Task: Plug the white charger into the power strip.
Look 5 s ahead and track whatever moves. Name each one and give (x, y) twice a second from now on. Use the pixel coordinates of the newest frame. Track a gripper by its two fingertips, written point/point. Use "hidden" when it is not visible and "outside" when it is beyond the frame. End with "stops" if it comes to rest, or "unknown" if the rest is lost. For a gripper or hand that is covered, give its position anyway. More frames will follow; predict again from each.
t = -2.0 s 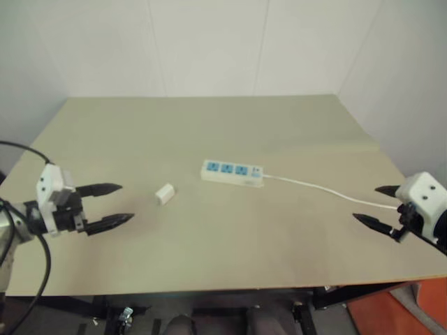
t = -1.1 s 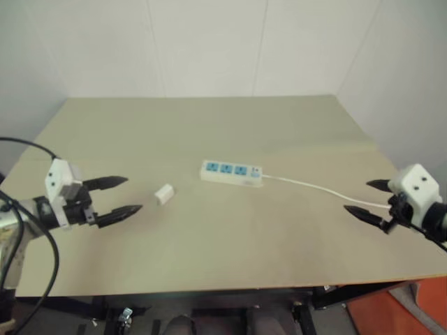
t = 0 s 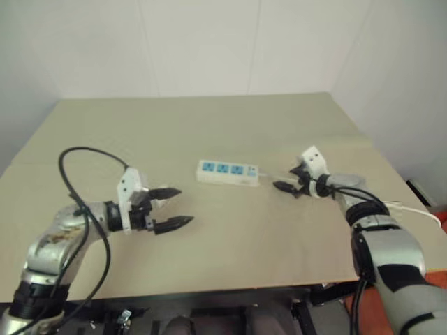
white power strip with blue sockets: (228, 173) (229, 169) (226, 171) (247, 186) (249, 190) (249, 190) (249, 190) (249, 190) (248, 189) (247, 190) (229, 209)
left gripper: (182, 191)/(194, 217) (186, 193)/(198, 219) (187, 189)/(199, 216) (190, 190)/(200, 216) (193, 190)/(203, 217) (192, 188)/(202, 216) (191, 187)/(202, 214) (191, 187)/(202, 215) (192, 187)/(202, 214) (192, 186)/(203, 214) (184, 167)/(195, 183)
right gripper: (288, 171)/(272, 184) (283, 179)/(280, 181) (279, 189)/(278, 191) (303, 212)/(301, 215) (307, 209)/(297, 227) (288, 190)/(272, 209) (272, 184)/(254, 200) (272, 191)/(255, 207) (272, 192)/(254, 207) (271, 193)/(255, 208) (257, 203)/(246, 226)

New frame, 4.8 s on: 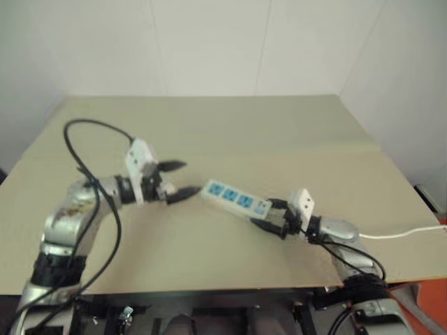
white charger: (164, 194) (161, 195) (159, 195) (157, 196) (155, 197) (156, 196) (175, 178) (201, 164) (213, 184) (218, 214) (216, 220)
white power strip with blue sockets: (236, 201) (218, 221) (215, 221) (214, 220) (212, 219) (212, 218) (212, 218) (210, 223) (207, 227) (205, 229) (204, 230)
left gripper: (187, 163)/(203, 188) (180, 172)/(183, 177) (171, 183)/(145, 178) (173, 191)/(145, 183) (174, 199)/(145, 189) (170, 199)/(150, 191) (185, 174)/(174, 173) (208, 151)/(207, 156) (220, 169)/(223, 177) (228, 201)/(228, 212) (225, 207)/(224, 219)
right gripper: (264, 199)/(249, 219) (246, 210)/(240, 236) (242, 209)/(237, 236) (240, 210)/(235, 236) (239, 210)/(233, 235) (238, 210)/(232, 235) (239, 210)/(232, 236) (238, 213)/(232, 239) (235, 215)/(230, 242) (233, 216)/(228, 244) (232, 218)/(228, 245)

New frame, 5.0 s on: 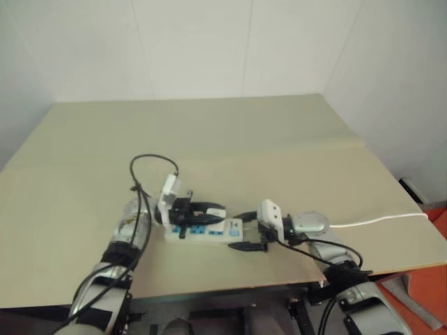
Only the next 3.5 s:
white charger: (216, 220) (216, 222) (216, 225) (212, 226) (211, 229) (210, 230) (211, 229) (213, 228)
left gripper: (225, 207)/(224, 219) (226, 210)/(225, 221) (226, 214)/(226, 225) (221, 215)/(221, 226) (221, 218)/(219, 230) (217, 219)/(217, 233) (197, 192)/(198, 212) (176, 165)/(180, 192)

